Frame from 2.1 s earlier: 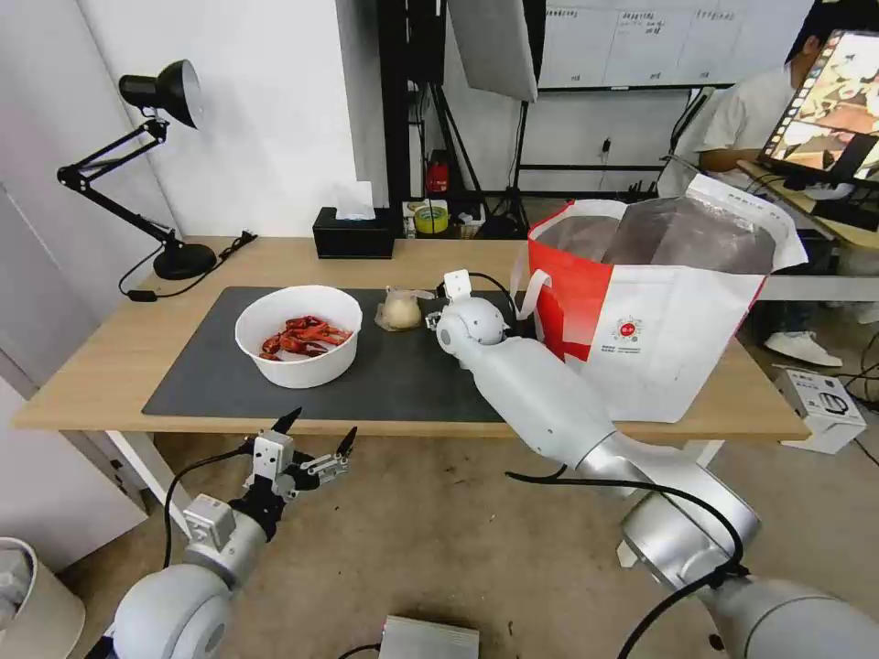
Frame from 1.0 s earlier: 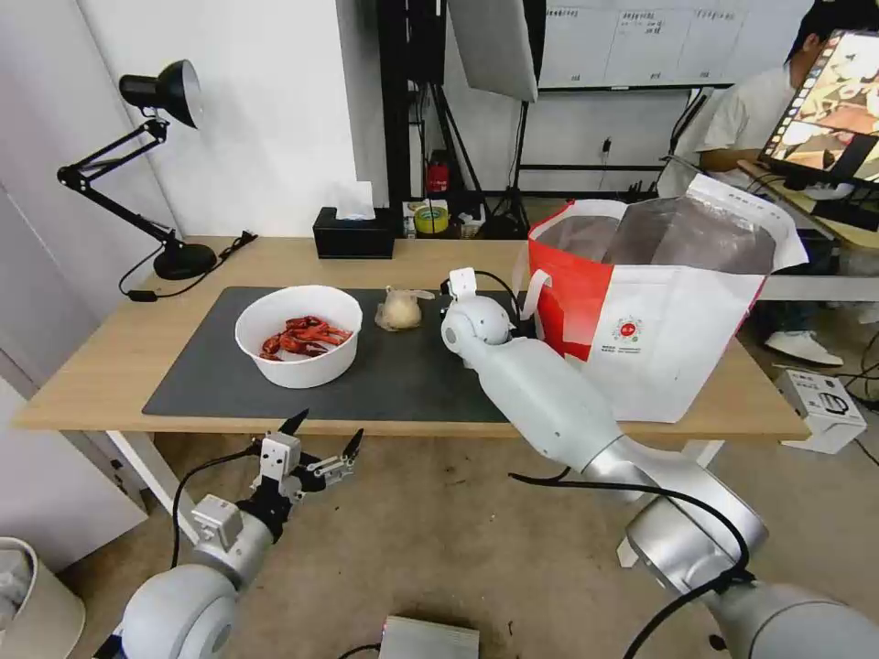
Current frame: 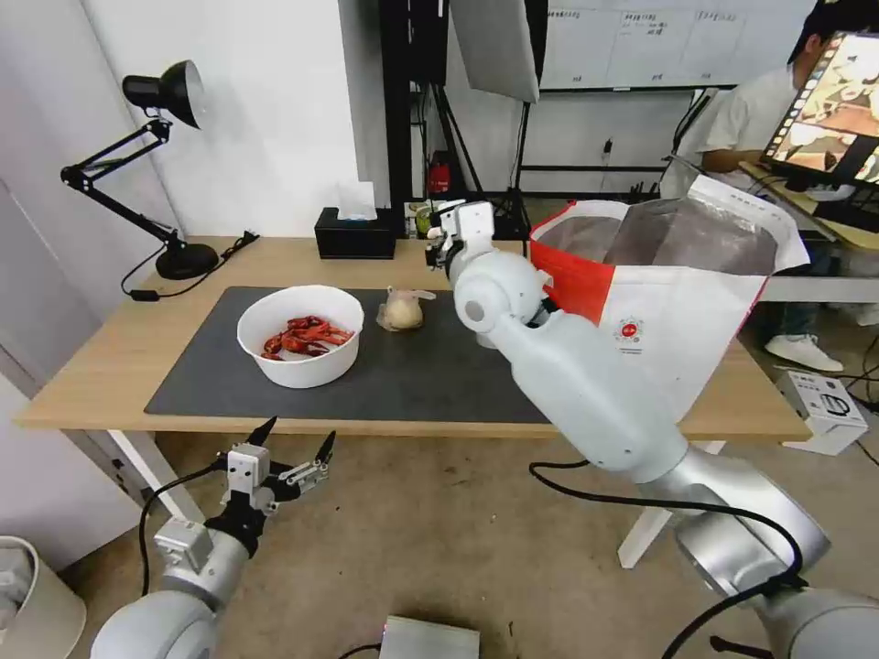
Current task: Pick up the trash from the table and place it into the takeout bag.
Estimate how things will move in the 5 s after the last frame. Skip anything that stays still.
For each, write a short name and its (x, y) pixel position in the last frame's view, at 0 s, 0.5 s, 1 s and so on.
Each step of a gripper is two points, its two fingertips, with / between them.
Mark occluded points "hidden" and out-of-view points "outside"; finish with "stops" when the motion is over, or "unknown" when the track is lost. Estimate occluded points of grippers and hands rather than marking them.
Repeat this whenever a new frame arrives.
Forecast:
crumpled white tissue: (449, 210) (502, 179) (572, 161) (626, 169) (640, 192) hidden hidden hidden hidden hidden hidden
robot's left gripper: (273, 421)/(335, 434) (276, 422)/(337, 436) (282, 429)/(342, 442) (290, 425)/(350, 440) (293, 423)/(352, 438) (292, 421)/(352, 437) (293, 420)/(353, 435) (298, 418)/(357, 434) stops
robot's right gripper: (440, 238)/(440, 238) (493, 200)/(493, 200) (574, 162)/(574, 162) (632, 179)/(632, 179) (661, 194)/(623, 196) (670, 201)/(598, 203) (559, 194)/(499, 208) (527, 303)/(474, 325) (540, 366)/(487, 385) (549, 399)/(496, 417) (552, 407)/(498, 425)

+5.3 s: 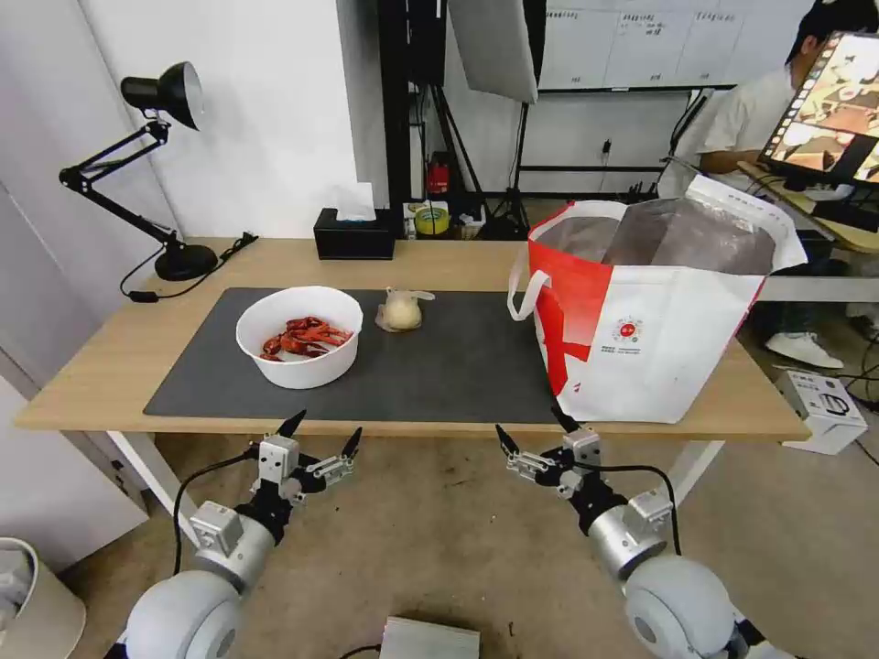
small knotted plastic bag of food: (400, 310) (400, 310) (400, 310) (400, 310) (400, 310) (400, 310) (400, 310) (399, 310) (397, 308) (404, 291) (424, 260)
robot's left gripper: (302, 414)/(361, 430) (305, 410)/(363, 428) (301, 413)/(359, 430) (295, 417)/(354, 433) (289, 415)/(348, 430) (287, 414)/(346, 428) (286, 412)/(346, 427) (285, 412)/(345, 427) (287, 413)/(346, 428) (287, 411)/(347, 426) (283, 420)/(344, 433)
robot's right gripper: (554, 411)/(499, 429) (533, 382)/(479, 397) (482, 333)/(432, 346) (453, 289)/(406, 294) (430, 271)/(385, 279) (421, 288)/(378, 298) (420, 301)/(377, 312) (421, 307)/(378, 318) (410, 311)/(389, 315) (403, 309)/(401, 309) (419, 280)/(416, 280)

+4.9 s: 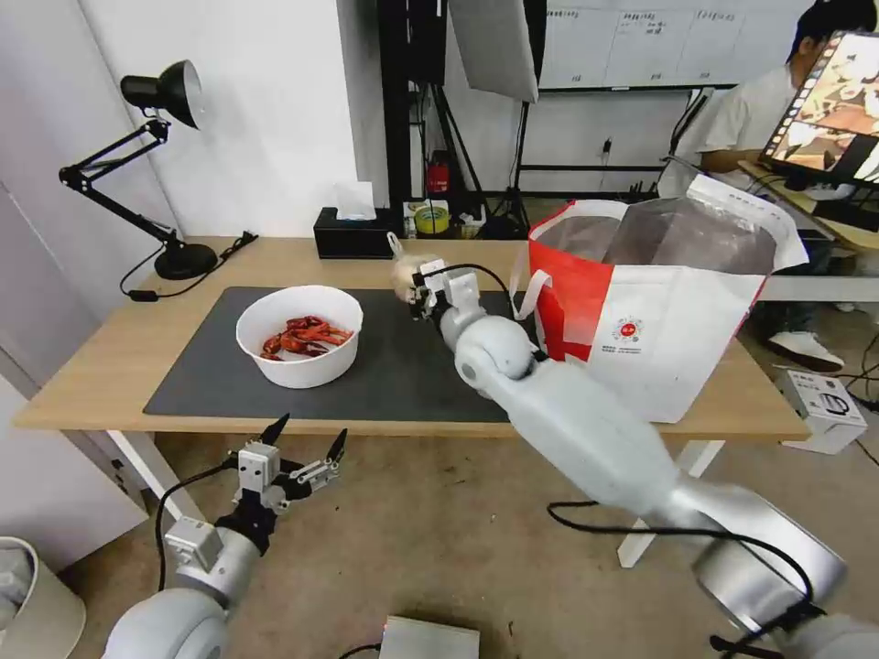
small knotted plastic bag of food: (413, 273) (468, 208) (580, 170) (643, 199) hidden hidden hidden hidden hidden hidden hidden
robot's left gripper: (286, 418)/(346, 432) (270, 425)/(333, 436) (277, 429)/(340, 440) (290, 426)/(353, 440) (292, 428)/(355, 442) (291, 427)/(355, 441) (288, 425)/(352, 438) (288, 421)/(351, 434) (289, 419)/(351, 432) (270, 393)/(332, 404) (192, 308)/(255, 312)
robot's right gripper: (415, 282)/(413, 283) (457, 225)/(454, 226) (601, 175)/(597, 175) (656, 216)/(650, 217) (685, 220)/(639, 224) (688, 217)/(615, 224) (577, 251)/(516, 274) (565, 387)/(510, 407) (576, 422)/(520, 438) stops

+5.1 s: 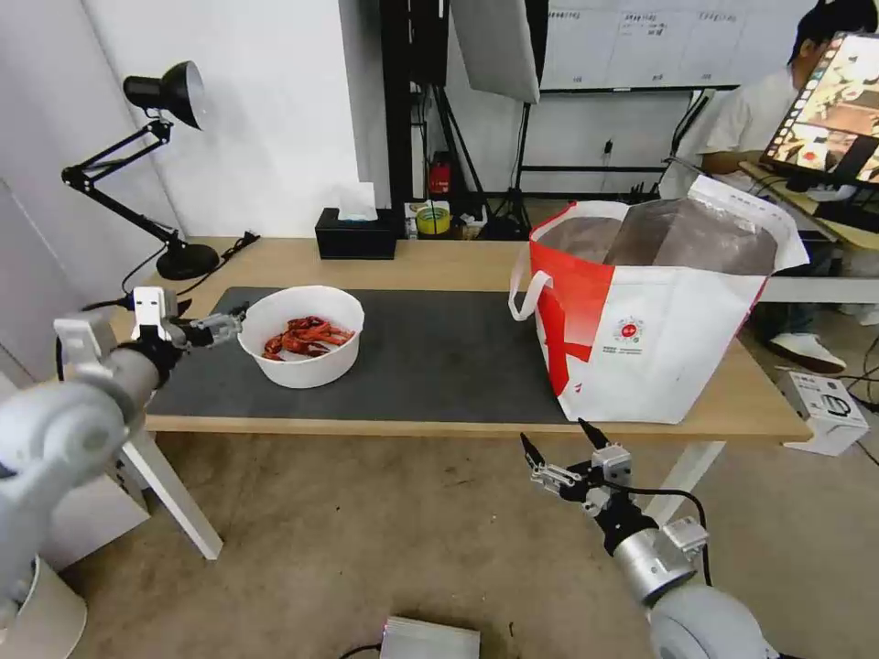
white bowl with crayfish shells: (299, 336) (299, 336) (299, 336) (299, 336) (299, 336) (300, 337) (302, 340) (304, 346) (326, 315) (362, 261) (399, 207)
robot's left gripper: (188, 304)/(250, 306) (205, 318)/(257, 320) (215, 324)/(265, 323) (219, 332)/(268, 329) (223, 335)/(272, 333) (230, 337)/(274, 334) (250, 339)/(268, 338) (263, 335)/(264, 335) (268, 319)/(268, 319) (289, 278)/(289, 278) (339, 181)/(339, 181)

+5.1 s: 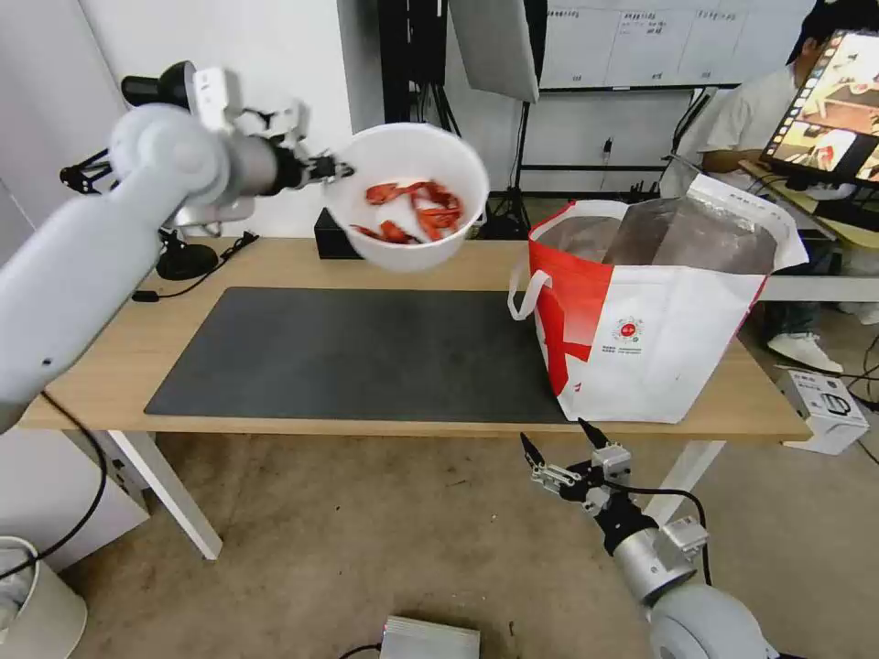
white bowl with crayfish shells: (407, 196) (465, 190) (524, 183) (582, 177) (590, 202) (597, 215) (608, 215) (619, 213) (619, 226) (620, 246) hidden
robot's left gripper: (356, 166)/(356, 166) (435, 131)/(435, 131) (499, 124)/(499, 124) (525, 138)/(526, 138) (532, 170)/(532, 170) (541, 177)/(541, 177) (546, 185)/(546, 185) (568, 172)/(568, 172) (576, 176)/(577, 176) (574, 200)/(575, 200) (579, 199)/(602, 213)

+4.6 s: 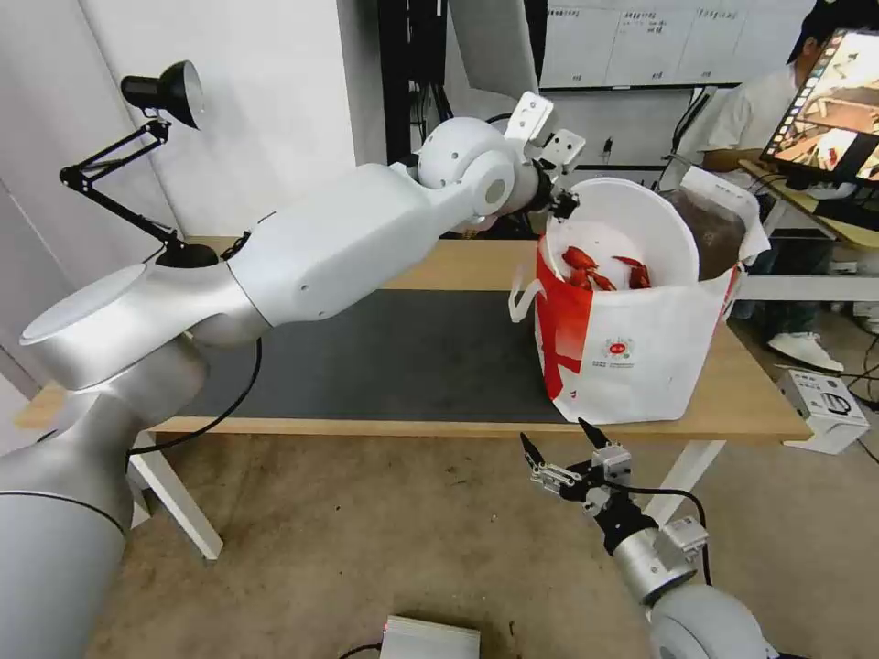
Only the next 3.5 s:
robot's left gripper: (581, 204)/(582, 204) (571, 195)/(600, 211) (458, 167)/(513, 190) (340, 251)/(393, 268) (298, 308)/(353, 320) (257, 342)/(315, 345) (224, 391)/(282, 385) (228, 404)/(287, 398)

